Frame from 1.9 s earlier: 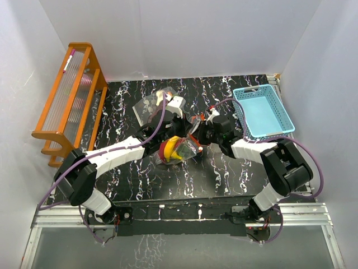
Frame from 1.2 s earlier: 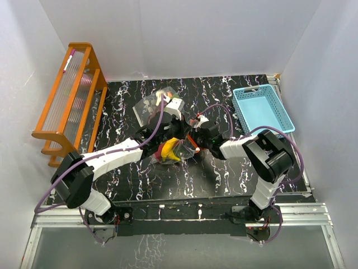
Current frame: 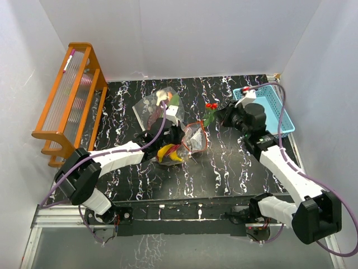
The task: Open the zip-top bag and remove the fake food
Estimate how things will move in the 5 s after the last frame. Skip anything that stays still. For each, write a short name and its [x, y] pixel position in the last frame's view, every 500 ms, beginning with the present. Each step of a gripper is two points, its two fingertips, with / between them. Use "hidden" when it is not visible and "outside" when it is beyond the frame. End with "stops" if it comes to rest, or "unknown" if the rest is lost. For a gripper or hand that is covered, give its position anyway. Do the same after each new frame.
clear zip-top bag with orange zipper: [180, 145] [181, 146] [183, 151] [185, 156] stops
cherry tomato sprig with green leaves: [210, 113] [246, 103] [255, 117] [263, 128] hidden [263, 127] stops
yellow banana: [165, 151] [166, 151] [168, 150] [171, 150] stops
robot's left gripper: [184, 132]/[184, 133] [184, 134]/[185, 134] [178, 132]/[194, 137] [177, 124]/[193, 128] [167, 122]/[180, 125] [189, 142]/[201, 148] [187, 138]/[202, 146] [155, 124]/[171, 128] [146, 124]/[163, 128] stops
robot's right gripper: [215, 112]/[216, 112] [256, 102]/[258, 102] [247, 110]/[264, 117] [241, 108]/[254, 113] [217, 117]/[219, 117] [226, 130]/[229, 131] [234, 129]/[251, 134] [234, 127]/[253, 127] stops

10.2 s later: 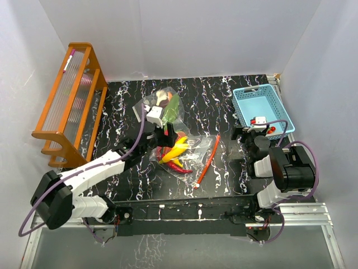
clear zip-top bag with orange zipper: [185, 156] [185, 155] [185, 154] [184, 150] [183, 146] [184, 148] [185, 150] [183, 151] [181, 150] [179, 150] [177, 149]
robot's left gripper: [163, 131]/[178, 135] [193, 154]/[207, 164] [201, 159]/[212, 169] [203, 160]/[204, 161] [195, 141]/[196, 142] [196, 144]/[197, 145] [195, 149]/[196, 150] [194, 148]/[195, 148] [193, 147]/[194, 148] [188, 144]/[189, 145] [186, 143]/[187, 143]
robot's right gripper: [234, 125]/[253, 124] [236, 110]/[255, 111] [243, 117]/[260, 124] [240, 119]/[255, 127] [216, 137]/[217, 138] [202, 145]/[202, 145] [200, 150]/[200, 150] [195, 153]/[196, 153] [187, 155]/[190, 155] [180, 153]/[186, 153] [176, 149]/[185, 148]

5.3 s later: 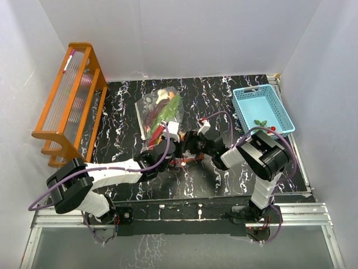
clear zip-top bag with orange zipper: [176, 149] [175, 149] [175, 149] [175, 149] [175, 149] [175, 149] [182, 145] [193, 139] [203, 133] [219, 132] [233, 131]
yellow banana: hidden hidden hidden [172, 146] [172, 145] [172, 145] [178, 144] [188, 144] [198, 144] [213, 140] [225, 136]
robot's left gripper: [184, 142]/[185, 142] [185, 144]/[186, 144] [184, 144]/[185, 144] [183, 144]/[185, 144] [167, 135]/[179, 138] [164, 141]/[165, 141] [167, 146]/[168, 146] [168, 148]/[169, 148] [167, 142]/[169, 142] stops
robot's right gripper: [173, 145]/[183, 145] [173, 147]/[179, 147] [173, 147]/[180, 147] [172, 147]/[180, 147] [172, 147]/[180, 147] [172, 147]/[180, 147] [172, 147]/[180, 147] [171, 148]/[180, 147] [198, 137]/[214, 135] [227, 124]/[246, 126] [223, 128]/[241, 130]

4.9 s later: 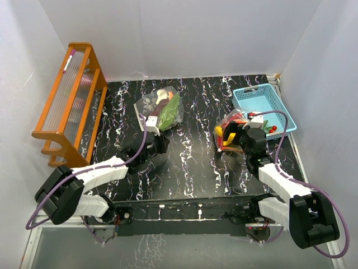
clear zip-top bag with orange zipper: [233, 131] [232, 132] [231, 133] [231, 133] [230, 133] [228, 132] [218, 134] [201, 138] [198, 139] [197, 141] [196, 142]
yellow banana: [225, 136] [225, 135] [223, 136] [222, 136] [221, 135] [220, 134] [210, 136] [191, 142] [189, 141] [189, 143] [190, 146]
robot's left gripper: [167, 139]/[169, 140] [168, 138]/[171, 138] [168, 138]/[171, 138] [168, 139]/[171, 139] [168, 139]/[171, 139] [168, 138]/[171, 139] [168, 138]/[171, 139] [167, 136]/[170, 136] [167, 136]/[170, 136] [163, 136]/[178, 137] [170, 133]/[184, 135]
robot's right gripper: [223, 128]/[241, 130] [224, 131]/[237, 132] [229, 134]/[230, 134] [228, 135]/[229, 135] [226, 135]/[229, 136] [216, 137]/[229, 138] [213, 139]/[217, 140] [189, 144]/[193, 144] [188, 145]/[192, 144] [189, 144]/[193, 143] [192, 152]/[196, 150]

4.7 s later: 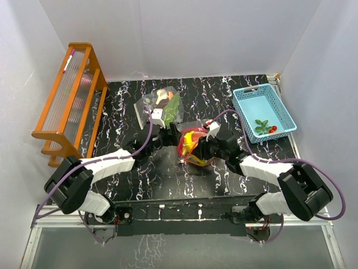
clear zip-top bag with orange zipper: [196, 142] [197, 142] [199, 141] [201, 141] [204, 143] [203, 140] [202, 135] [200, 129] [201, 128] [202, 132] [202, 133]
yellow banana: [190, 145] [191, 145] [196, 143] [200, 142] [202, 144] [204, 146] [206, 148] [209, 141] [225, 117] [245, 107] [255, 113]
robot's left gripper: [167, 132]/[181, 133] [172, 137]/[185, 138] [181, 144]/[193, 147] [192, 154]/[193, 154] [194, 153]/[194, 153] [194, 153]/[195, 154] [187, 147]/[188, 147] [178, 132]/[179, 132] [178, 133]/[179, 133] [179, 137]/[180, 137] [180, 138]/[181, 138]
robot's right gripper: [192, 151]/[195, 149] [192, 152]/[196, 150] [198, 148]/[202, 148] [198, 146]/[203, 146] [200, 146]/[204, 147] [208, 146]/[212, 148] [206, 146]/[210, 147] [204, 149]/[208, 149] [223, 114]/[227, 115] [256, 107]/[260, 110] [249, 104]/[261, 111]

